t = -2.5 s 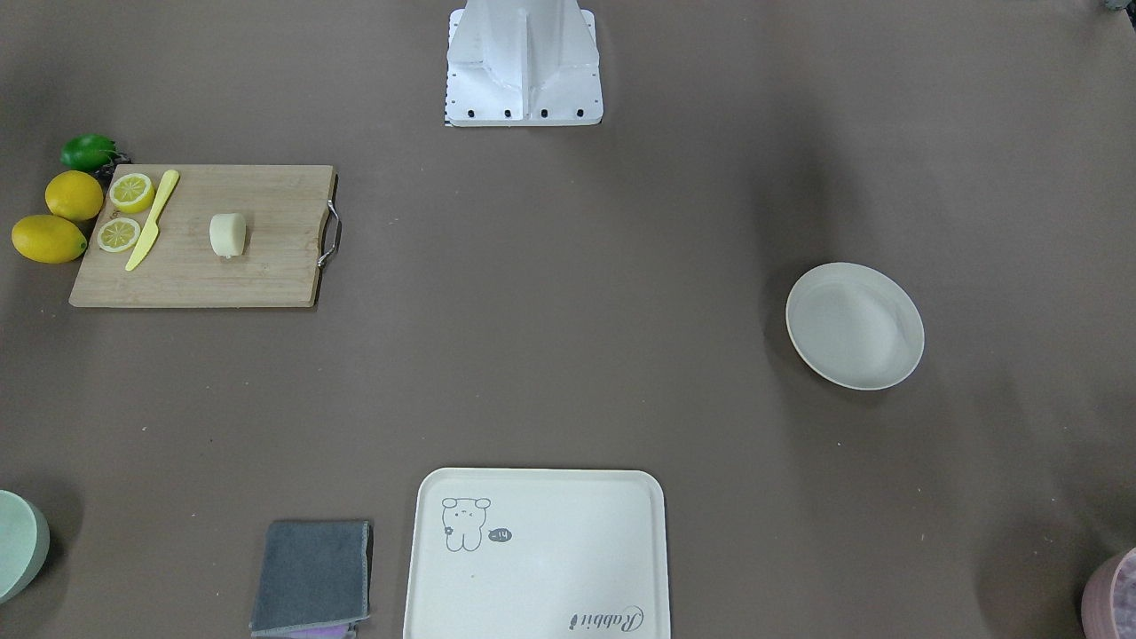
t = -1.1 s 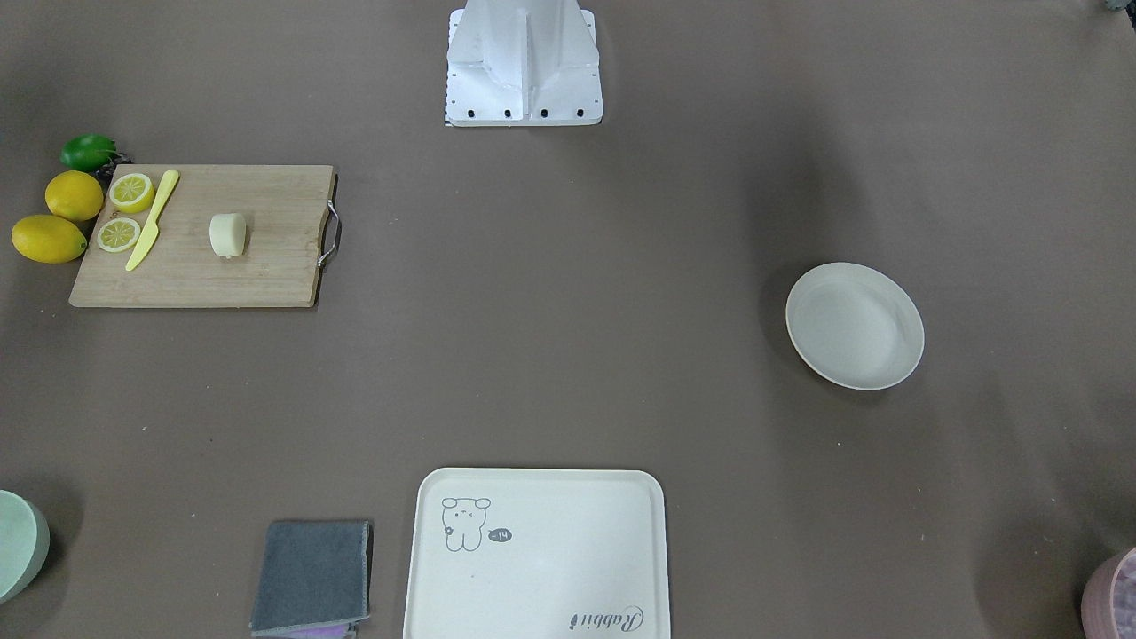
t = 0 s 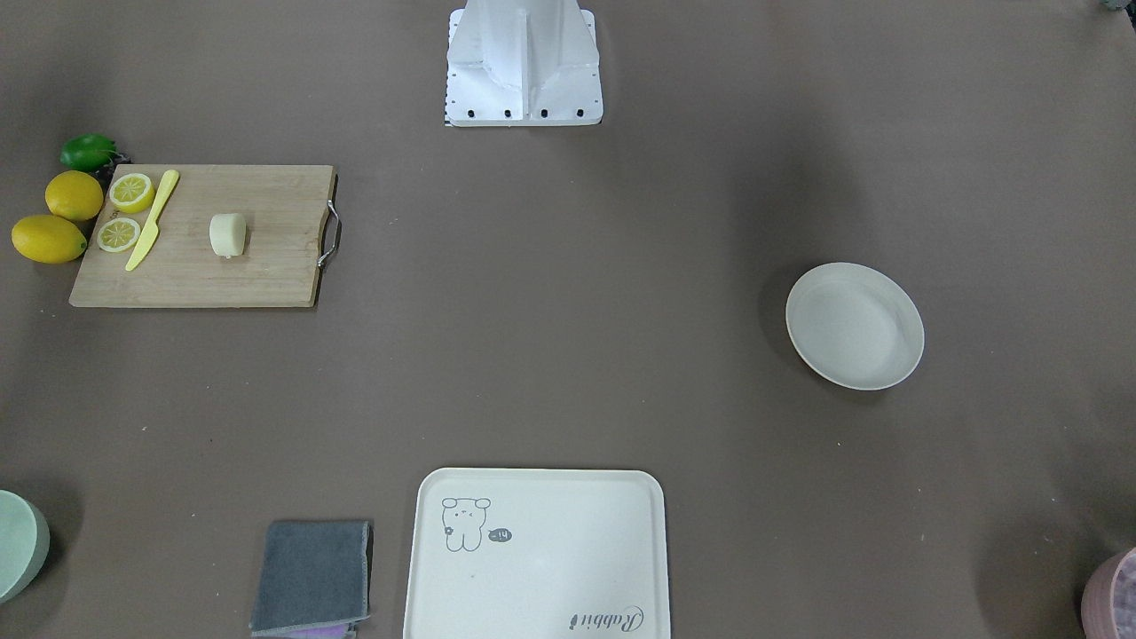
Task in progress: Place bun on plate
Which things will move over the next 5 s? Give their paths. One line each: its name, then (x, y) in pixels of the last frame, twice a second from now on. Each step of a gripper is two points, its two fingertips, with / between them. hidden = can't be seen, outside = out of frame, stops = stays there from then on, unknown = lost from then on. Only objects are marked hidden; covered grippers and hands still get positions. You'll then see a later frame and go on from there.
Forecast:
round white plate: (856, 327) (856, 327) (856, 327) (856, 327) (856, 327) (856, 327) (856, 327) (855, 327) (851, 315) (760, 327) (658, 342)
robot's left gripper: outside outside outside outside/(1111, 261) (1077, 307)/(1013, 293) (1006, 329)/(946, 313) (960, 340)/(905, 322) (937, 337)/(905, 326) (920, 326)/(917, 325) (861, 336)/(858, 335) (695, 329)/(692, 329)

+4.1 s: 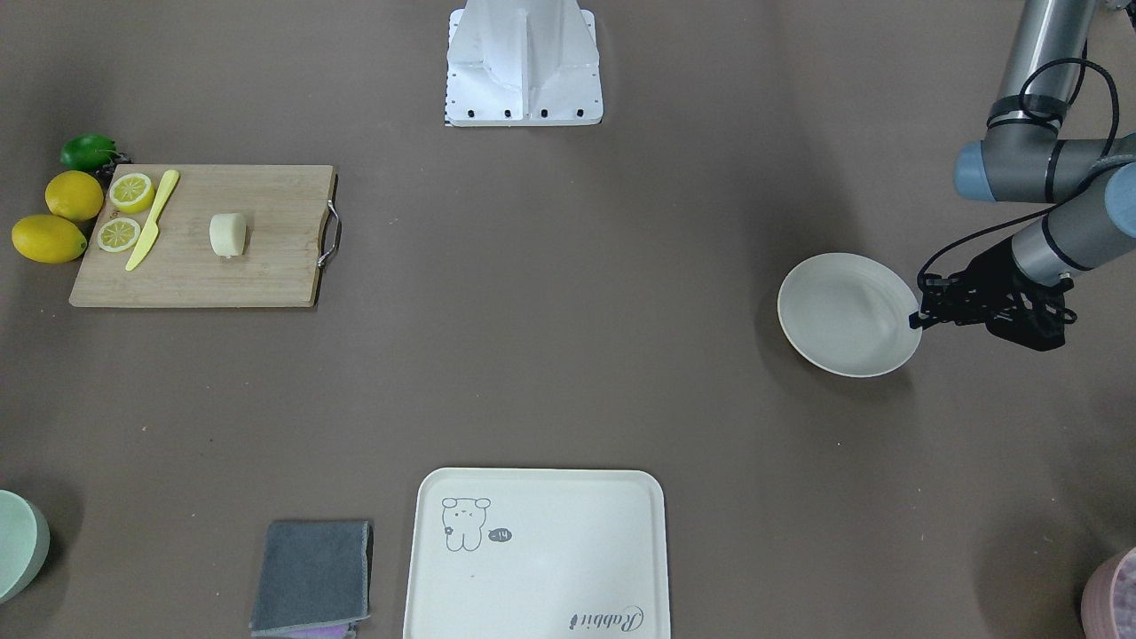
round white plate: (850, 314) (749, 329) (647, 341) (536, 300) (524, 295) stops
pale steamed bun: (227, 234) (227, 234) (227, 234) (227, 234) (227, 234) (227, 234) (227, 234) (227, 234) (227, 234) (256, 241) (344, 262)
robot's left gripper: (919, 325)/(917, 325) (842, 338)/(839, 337) (681, 325)/(678, 325) (605, 290)/(602, 290) (612, 269)/(579, 265) (709, 276)/(648, 271) (858, 290)/(791, 279) (967, 297)/(897, 283) stops
robot's right gripper: outside outside outside outside outside outside (100, 219)/(25, 227) (204, 232)/(137, 235) (254, 253)/(193, 257) (241, 242)/(207, 244) (267, 248)/(255, 249)

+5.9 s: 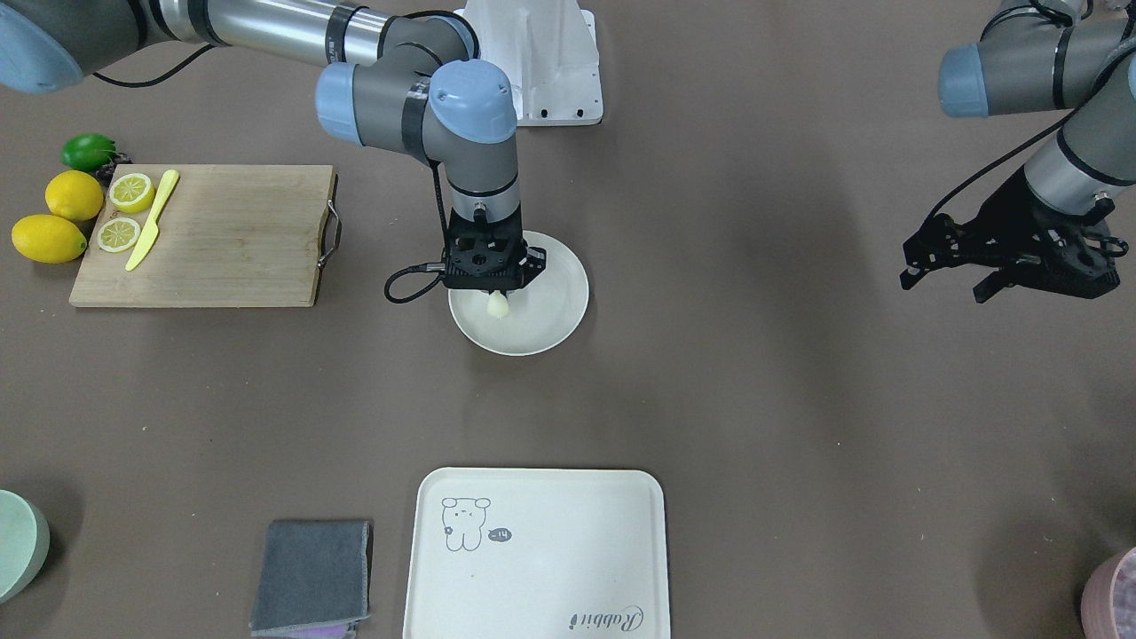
pale steamed bun: (497, 298) (495, 300) (489, 303) (473, 307) stops
robot's left gripper: (975, 297)/(905, 284) (976, 299)/(907, 286) (993, 298)/(923, 288) outside/(1083, 265) outside outside outside outside outside stops
robot's right gripper: (503, 307)/(495, 307) (539, 293)/(493, 293) (546, 288)/(481, 289) (470, 324)/(397, 329) (268, 315)/(180, 328) (24, 267)/outside outside outside outside stops

